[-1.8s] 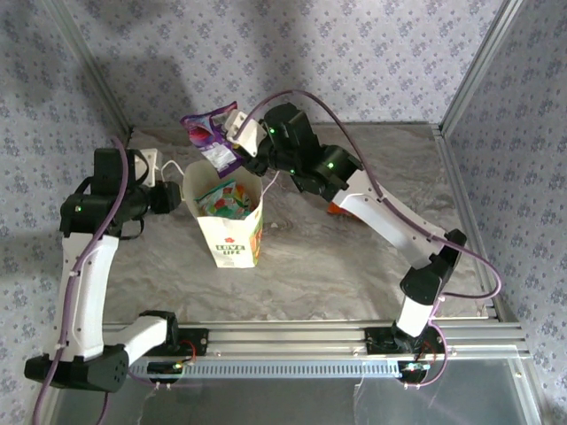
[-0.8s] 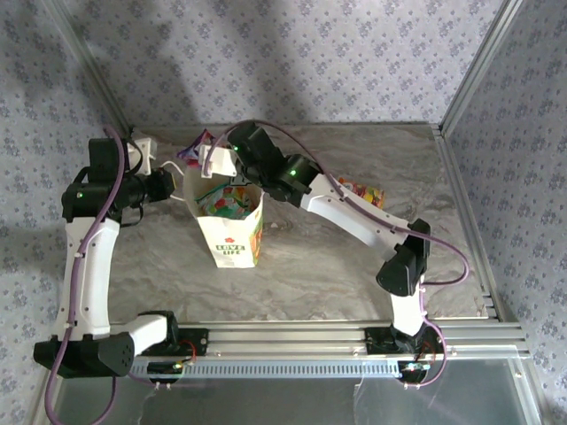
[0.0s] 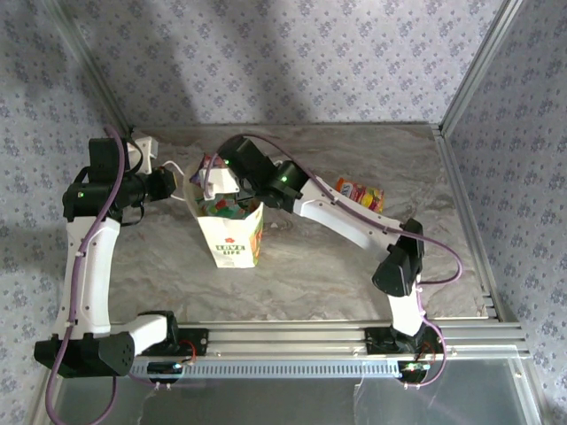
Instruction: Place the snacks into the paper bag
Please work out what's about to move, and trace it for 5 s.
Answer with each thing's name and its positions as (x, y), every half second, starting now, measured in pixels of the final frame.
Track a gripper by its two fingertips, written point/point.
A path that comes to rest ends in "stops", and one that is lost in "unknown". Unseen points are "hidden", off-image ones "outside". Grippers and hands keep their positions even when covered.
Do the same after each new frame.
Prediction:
purple snack packet: (215, 175) hidden hidden hidden hidden (227, 183) (229, 187) (229, 187) hidden hidden hidden
robot's right gripper: (235, 171)/(234, 169) (235, 173)/(235, 170) (234, 179)/(233, 171) (232, 184)/(230, 178) (235, 192)/(231, 178) (221, 185)/(220, 171) (216, 162)/(216, 161) (215, 172)/(215, 171) (219, 183)/(219, 180) (220, 183)/(220, 180) (224, 171)/(226, 164)

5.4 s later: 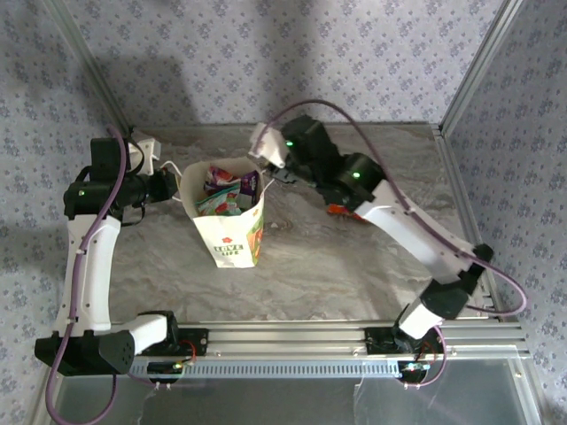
orange Fox's snack packet: (356, 201) (356, 201) (356, 201) (356, 201) (356, 201) (356, 201) (356, 201) (355, 200) (354, 198) (351, 195) (346, 192)
robot's right gripper: (271, 157)/(281, 140) (350, 174)/(376, 164) (378, 194)/(400, 203) (371, 204)/(386, 219) (368, 210)/(381, 228) (364, 210)/(377, 227) (364, 208)/(376, 226) (363, 206)/(375, 223) (364, 208)/(373, 222) (362, 204)/(365, 208) (361, 201)/(361, 201)

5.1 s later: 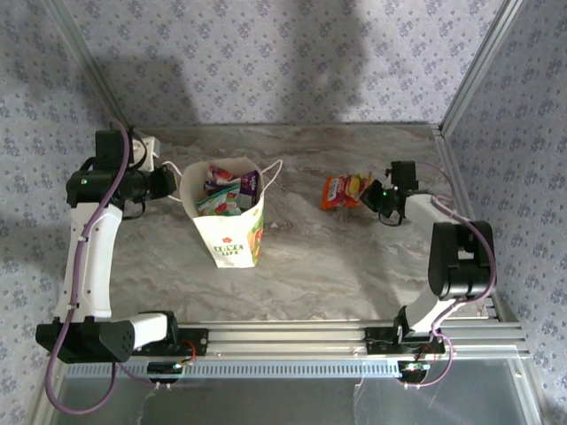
orange Fox's snack packet: (346, 191) (359, 194) (364, 185) (363, 168) (350, 144) (309, 125) (237, 115) (211, 150) (217, 169) (215, 176) (218, 166)
robot's right gripper: (361, 198)/(361, 199) (360, 195)/(360, 195) (364, 191)/(365, 191) (364, 172)/(365, 172) (357, 150)/(358, 150) (313, 123)/(313, 122) (242, 119)/(243, 119) (220, 149)/(220, 148) (223, 163)/(223, 163) (222, 169)/(222, 169) (226, 158)/(226, 157)

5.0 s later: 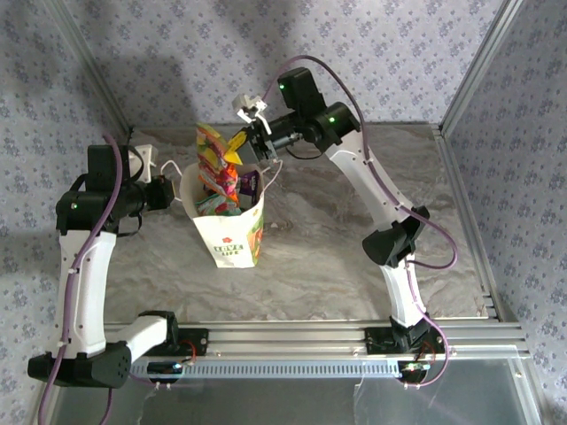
purple snack packet: (231, 186) (231, 186) (231, 186) (231, 186) (231, 186) (231, 186) (231, 186) (235, 186) (256, 185) (278, 184) (286, 185)
orange Fox's snack packet: (218, 166) (219, 174) (218, 187) (216, 197) (214, 205) (214, 205) (214, 205) (218, 204) (240, 201) (262, 198) (276, 199)
white paper bag: (224, 212) (224, 212) (224, 213) (224, 213) (224, 212) (224, 212) (224, 212) (228, 212) (249, 211) (270, 210) (283, 212)
robot's left gripper: (166, 190)/(170, 190) (167, 190)/(170, 190) (169, 189)/(173, 188) (169, 189)/(173, 188) (170, 189)/(174, 188) (170, 189)/(173, 188) (170, 187)/(174, 186) (172, 181)/(175, 181) (197, 160)/(197, 160) (220, 187)/(221, 187) (222, 182)/(225, 182)
robot's right gripper: (226, 157)/(226, 157) (226, 165)/(226, 165) (231, 187)/(230, 187) (234, 202)/(232, 197) (252, 178)/(254, 169) (241, 190)/(245, 178) (275, 171)/(290, 162) (274, 175)/(280, 174) (284, 139)/(284, 139) (329, 173)/(329, 173) (338, 165)/(339, 165)

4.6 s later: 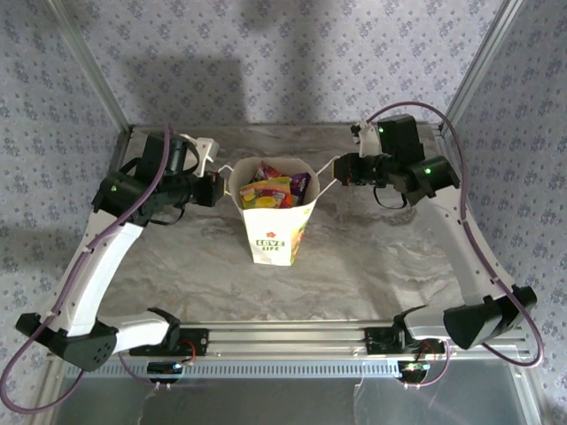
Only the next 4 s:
robot's left gripper: (222, 186)/(223, 186) (219, 181)/(224, 182) (206, 178)/(221, 180) (170, 166)/(190, 167) (156, 194)/(175, 192) (152, 203)/(169, 201) (159, 206)/(178, 203) (158, 215)/(188, 211) (157, 207)/(187, 202)
robot's right gripper: (333, 169)/(333, 169) (338, 165)/(339, 165) (342, 170)/(364, 169) (367, 166)/(397, 165) (394, 191)/(424, 196) (405, 200)/(430, 212) (395, 199)/(420, 205) (378, 203)/(409, 205) (378, 203)/(408, 204)

